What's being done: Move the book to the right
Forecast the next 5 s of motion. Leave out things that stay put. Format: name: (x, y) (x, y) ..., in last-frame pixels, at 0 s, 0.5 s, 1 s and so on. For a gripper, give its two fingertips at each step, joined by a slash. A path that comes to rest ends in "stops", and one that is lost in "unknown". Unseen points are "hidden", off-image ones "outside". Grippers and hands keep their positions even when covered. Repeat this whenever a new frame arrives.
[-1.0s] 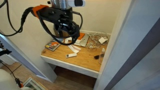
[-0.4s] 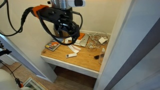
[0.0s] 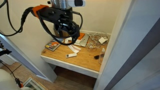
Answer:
gripper: (74, 43)/(63, 38) (60, 37)/(50, 35) (49, 29)/(40, 30) (49, 29)/(40, 30) (56, 28)/(47, 30) (54, 31)/(48, 33) (51, 34)/(49, 35) (50, 35)/(50, 35) (50, 35)/(50, 36) (50, 39)/(50, 39) (50, 40)/(50, 40)

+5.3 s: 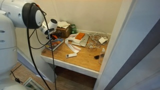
blue and orange book: (54, 44) (54, 44) (54, 44) (55, 44) (57, 45) (59, 45) (61, 46) (63, 46) stops
white striped cloth: (73, 42) (73, 42) (73, 42) (73, 42) (73, 42) (74, 43) (76, 43) stops
gripper: (50, 39)/(50, 40) (50, 40)/(50, 40) (51, 41)/(51, 41) (51, 41)/(51, 41) (52, 43)/(52, 43) (55, 44)/(55, 44) (57, 44)/(57, 44) (58, 44)/(58, 44) (56, 39)/(55, 40) (58, 35)/(54, 36) (60, 35)/(52, 35)

